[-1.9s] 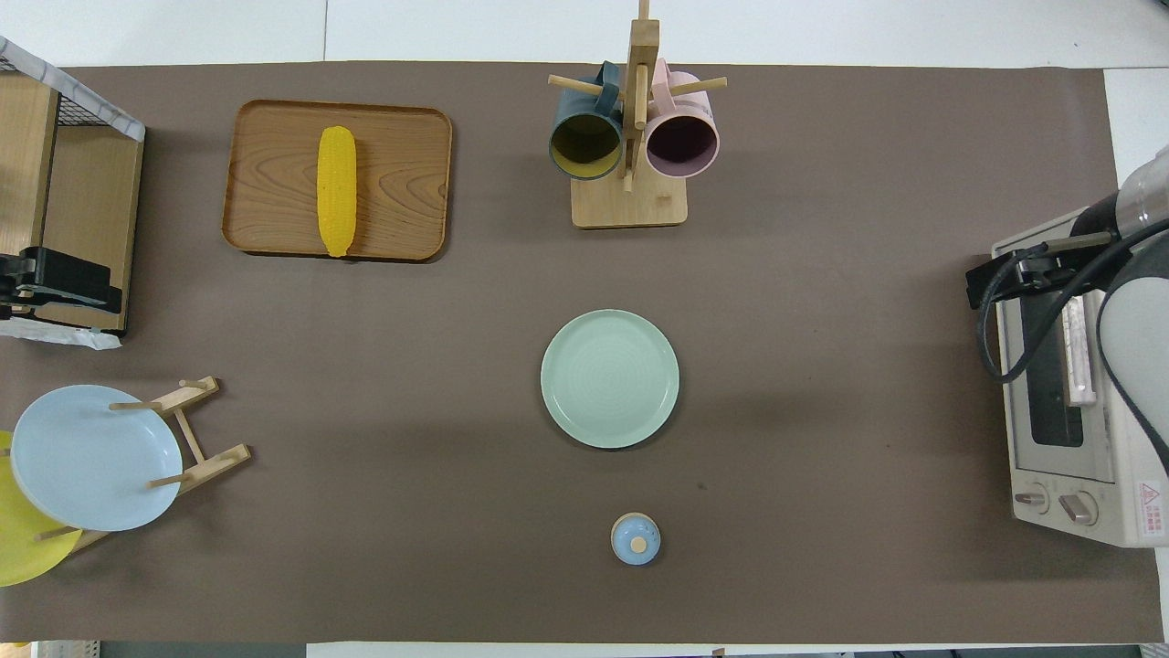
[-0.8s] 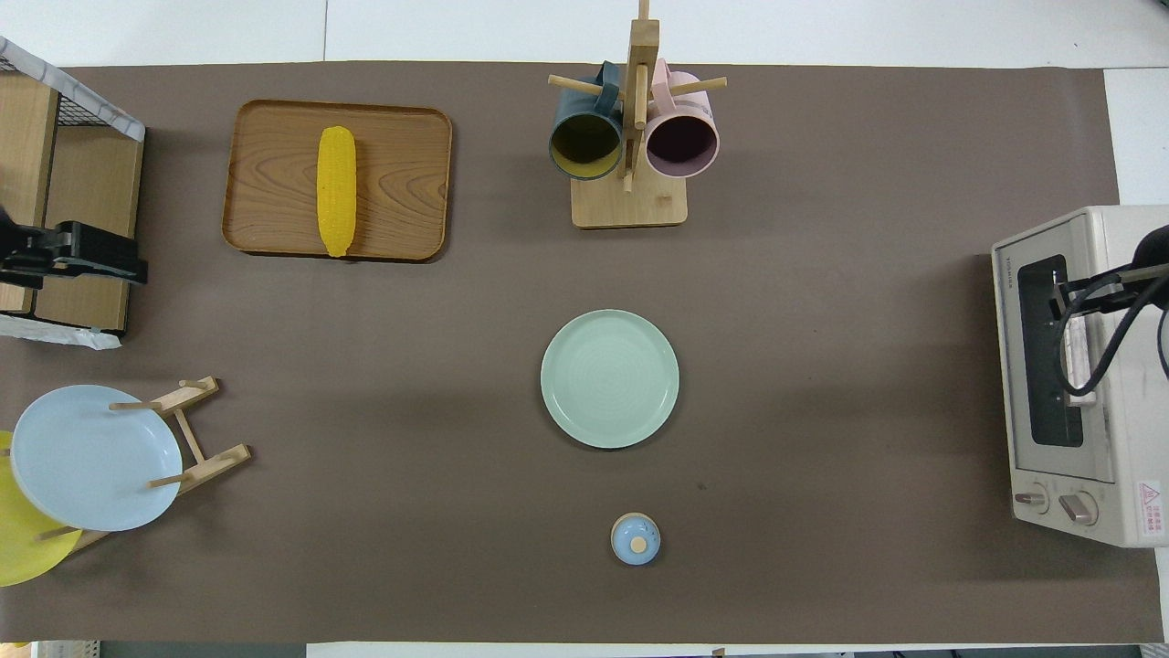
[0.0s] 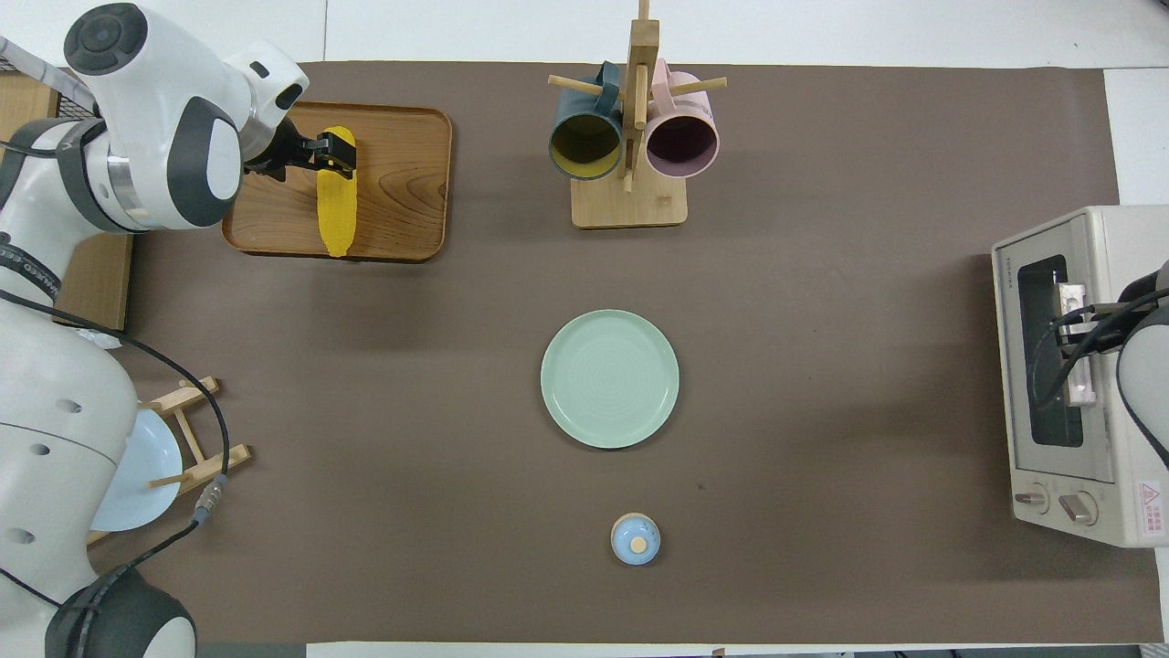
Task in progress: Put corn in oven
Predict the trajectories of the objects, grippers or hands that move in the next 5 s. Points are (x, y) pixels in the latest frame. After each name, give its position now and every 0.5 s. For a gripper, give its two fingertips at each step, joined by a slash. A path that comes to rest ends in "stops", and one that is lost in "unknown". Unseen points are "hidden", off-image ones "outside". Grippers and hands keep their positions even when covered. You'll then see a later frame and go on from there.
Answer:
yellow corn cob: (336, 190) (338, 189) (362, 196) (528, 321) (592, 375) (604, 387) (599, 386) (594, 384) (594, 384) (594, 384) (628, 379)
light green plate: (610, 378) (610, 378) (610, 378) (610, 378) (610, 378) (610, 378) (610, 378) (610, 378) (610, 378) (610, 378) (635, 375)
toaster oven door: (1050, 351) (1050, 351) (1044, 351) (999, 352) (966, 355) (950, 358) stops
robot's left gripper: (342, 168)/(280, 171) (365, 174)/(313, 176) (372, 161)/(336, 170) (550, 291)/(511, 301) (620, 355)/(583, 362) (622, 366)/(583, 372) (568, 326)/(502, 341) (325, 243)/(246, 256) (182, 287)/(91, 295) (171, 298)/(76, 305) (171, 301)/(77, 308)
robot's right gripper: (1070, 350)/(1069, 350) (1095, 353)/(1094, 353) (1078, 351)/(1077, 351) (977, 342)/(976, 342) (903, 342)/(903, 343) (879, 346)/(878, 346) (857, 342)/(856, 342) (758, 341)/(745, 340) (639, 378)/(601, 375) (555, 394)/(519, 393) (552, 396)/(528, 396)

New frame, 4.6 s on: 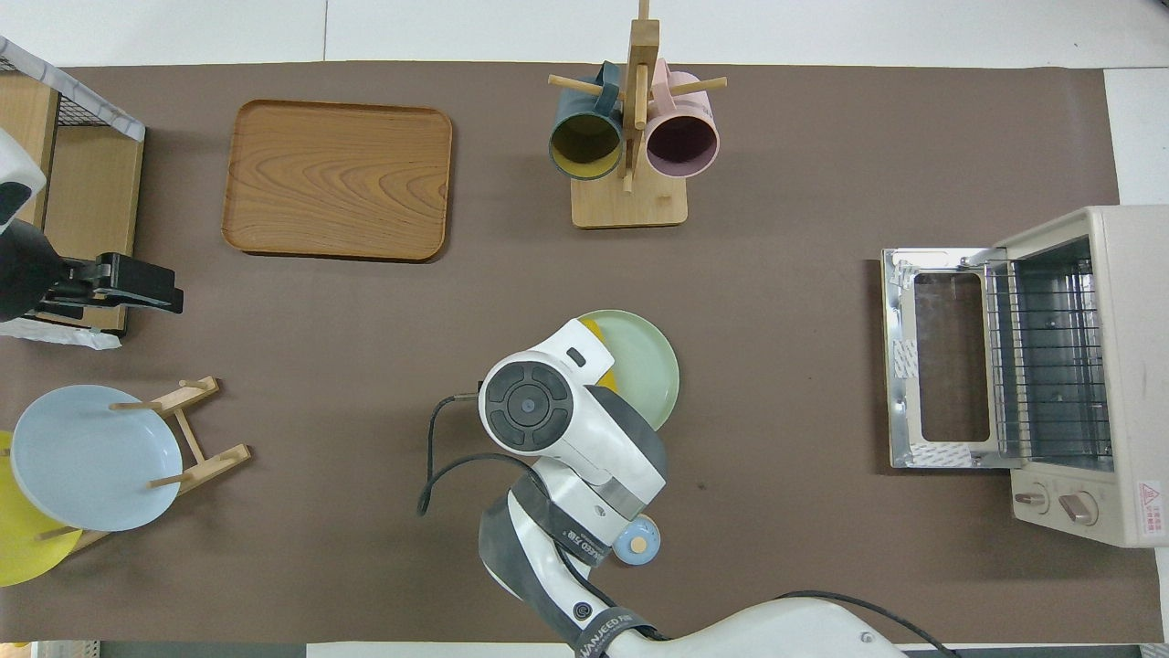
yellow corn cob: (594, 384) (638, 378) (682, 372) (720, 367) hidden hidden hidden hidden hidden hidden hidden
light green plate: (610, 378) (642, 374) (674, 369) (701, 366) hidden (1026, 360) (1047, 366) hidden hidden hidden hidden
robot's right gripper: (555, 393)/(521, 393) (552, 397)/(530, 397) (563, 390)/(559, 391) (654, 360)/(652, 360) (806, 350)/(803, 350) (911, 346)/(909, 346) (957, 354)/(954, 354) (977, 361)/(975, 361) (991, 365)/(976, 366) (990, 363)/(970, 364) (971, 347)/(955, 347)

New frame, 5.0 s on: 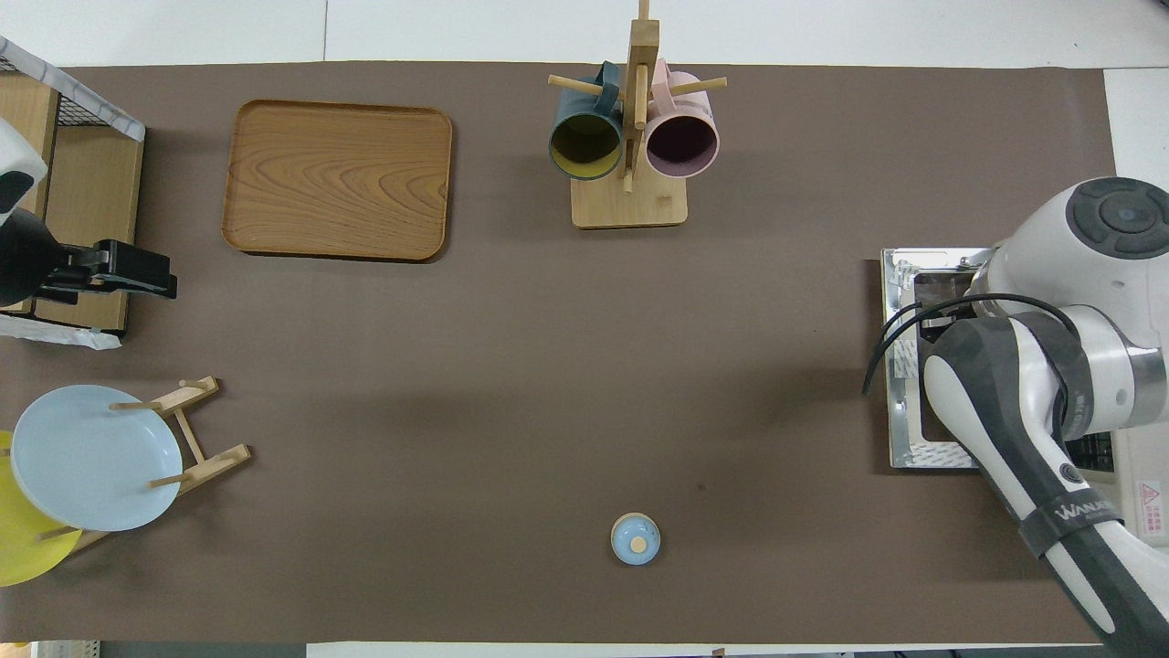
robot's right gripper: (968, 346)/(953, 346) (874, 338)/(873, 338) (864, 345)/(863, 345) (878, 352)/(878, 352) (919, 347)/(919, 347) (964, 344)/(963, 344) (899, 340)/(898, 340) (870, 344)/(870, 344) (868, 346)/(867, 346) (878, 350)/(878, 350) (912, 346)/(911, 347)

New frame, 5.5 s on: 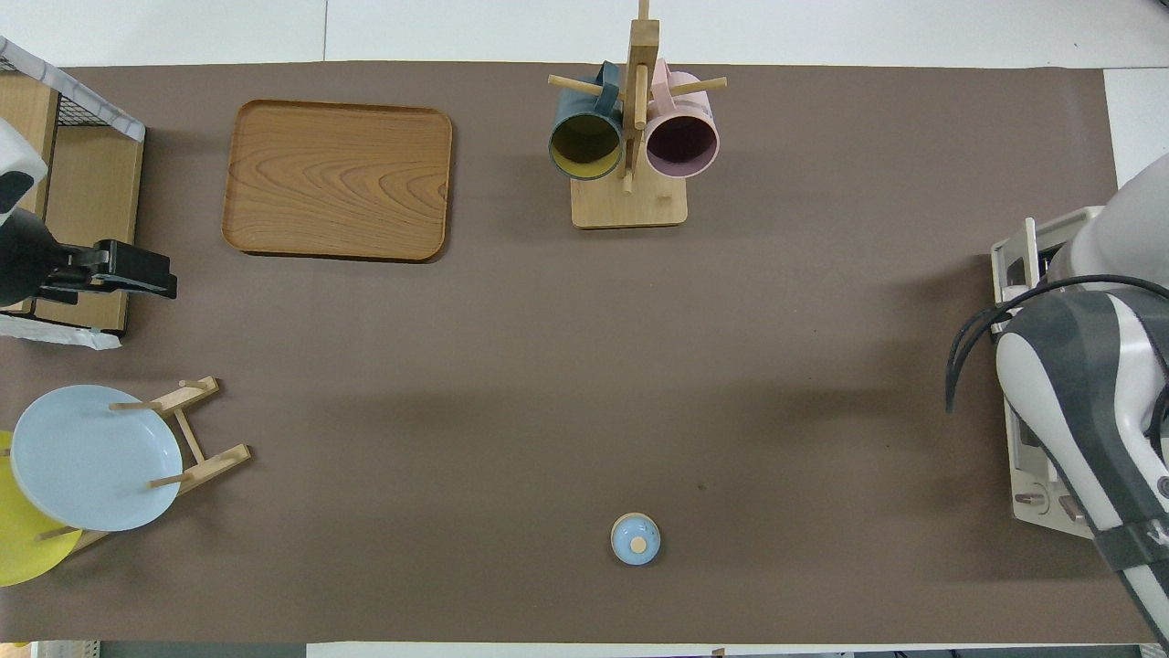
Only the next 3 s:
toaster oven door: (1023, 351) (1028, 351) (1028, 351) (1035, 351) (1049, 351) stops
robot's right gripper: (1027, 345)/(1026, 345) (1078, 359)/(1077, 359) (996, 353)/(995, 353) (1021, 354)/(1020, 355) (1043, 337)/(1017, 342) (1093, 315)/(1000, 329) (1091, 294)/(996, 301)

